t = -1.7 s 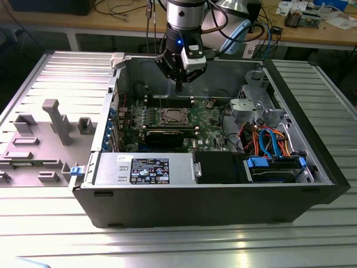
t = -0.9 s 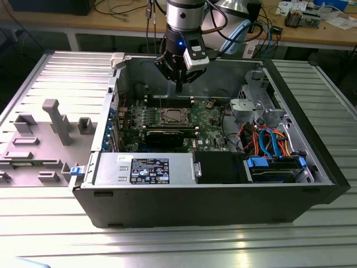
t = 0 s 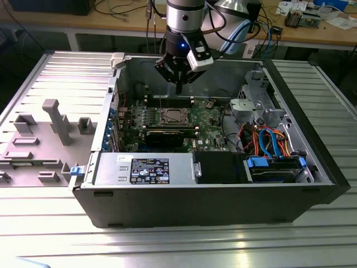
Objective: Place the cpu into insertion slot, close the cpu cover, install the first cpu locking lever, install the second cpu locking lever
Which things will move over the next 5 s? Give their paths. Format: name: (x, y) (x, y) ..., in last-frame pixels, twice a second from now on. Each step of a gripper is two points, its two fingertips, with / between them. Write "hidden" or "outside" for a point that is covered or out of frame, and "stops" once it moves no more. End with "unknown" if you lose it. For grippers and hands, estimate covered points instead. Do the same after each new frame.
gripper: (178, 94)/(178, 94) (178, 94)/(177, 94) (174, 94)/(173, 94) (170, 94)/(169, 94) (166, 94)/(166, 94) (166, 94)/(166, 94) (162, 94)/(162, 94) (159, 95)/(159, 95) (156, 95)/(155, 95) stops

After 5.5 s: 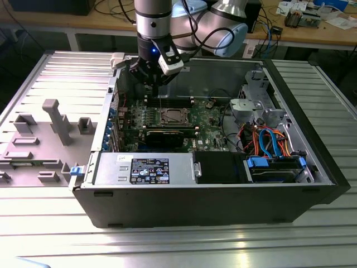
metal cpu locking lever: (160, 103) (160, 103) (160, 103) (160, 103) (160, 103) (161, 103) (163, 103) (164, 103) (165, 103) (167, 103) (168, 103)
gripper: (155, 96)/(155, 96) (155, 95)/(155, 95) (156, 94)/(155, 94) (156, 94)/(155, 94) (156, 94)/(156, 94) (157, 94)/(157, 94) (158, 94)/(158, 94) (161, 94)/(160, 94) stops

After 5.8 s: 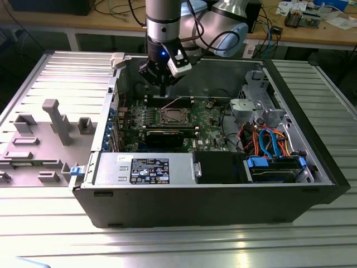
gripper: (163, 95)/(163, 95) (164, 97)/(164, 97) (166, 97)/(166, 97) (166, 98)/(166, 98) (167, 98)/(167, 98) (169, 98)/(169, 98) (171, 99)/(171, 99) (172, 99)/(172, 99) (173, 99)/(173, 99) (175, 99)/(175, 99) (177, 101)/(177, 101)

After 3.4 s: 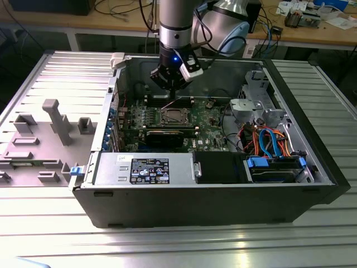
gripper: (172, 99)/(172, 99) (173, 99)/(173, 99) (174, 99)/(174, 99) (177, 100)/(177, 100) (177, 101)/(177, 101) (177, 101)/(177, 101) (178, 101)/(177, 101) (178, 101)/(178, 101) (178, 102)/(178, 102) stops

